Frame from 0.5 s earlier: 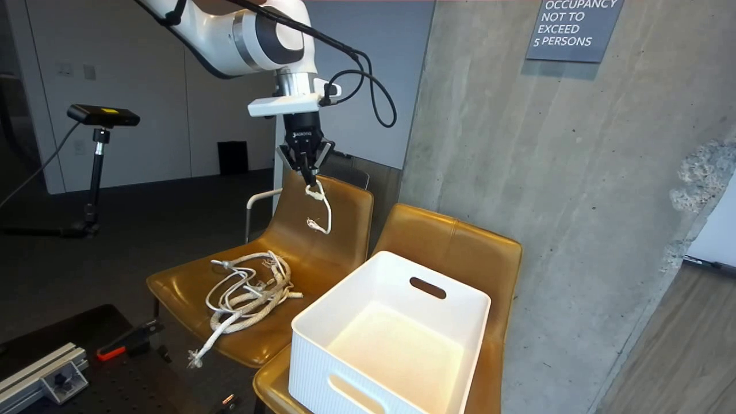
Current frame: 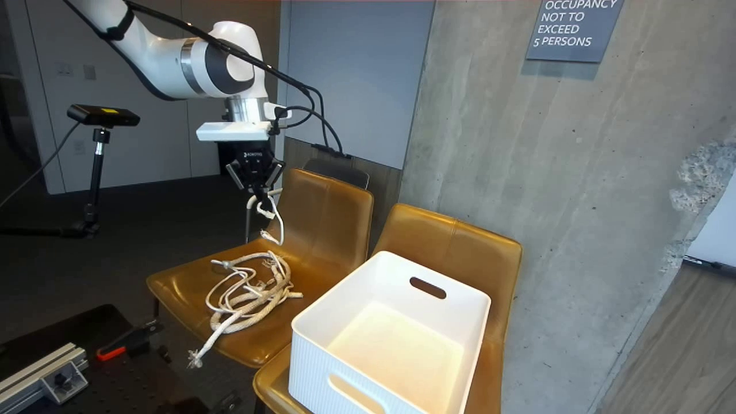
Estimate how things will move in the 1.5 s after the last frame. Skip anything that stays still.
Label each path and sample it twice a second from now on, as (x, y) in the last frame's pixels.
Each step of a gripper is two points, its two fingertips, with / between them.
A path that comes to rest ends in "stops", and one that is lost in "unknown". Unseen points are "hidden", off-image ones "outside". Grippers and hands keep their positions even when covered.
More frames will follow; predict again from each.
short white rope: (270, 221) (256, 219) (260, 248) (265, 277)
gripper: (268, 201)/(265, 201) (251, 202)/(248, 202) (279, 203)/(264, 203) (306, 200)/(277, 199)

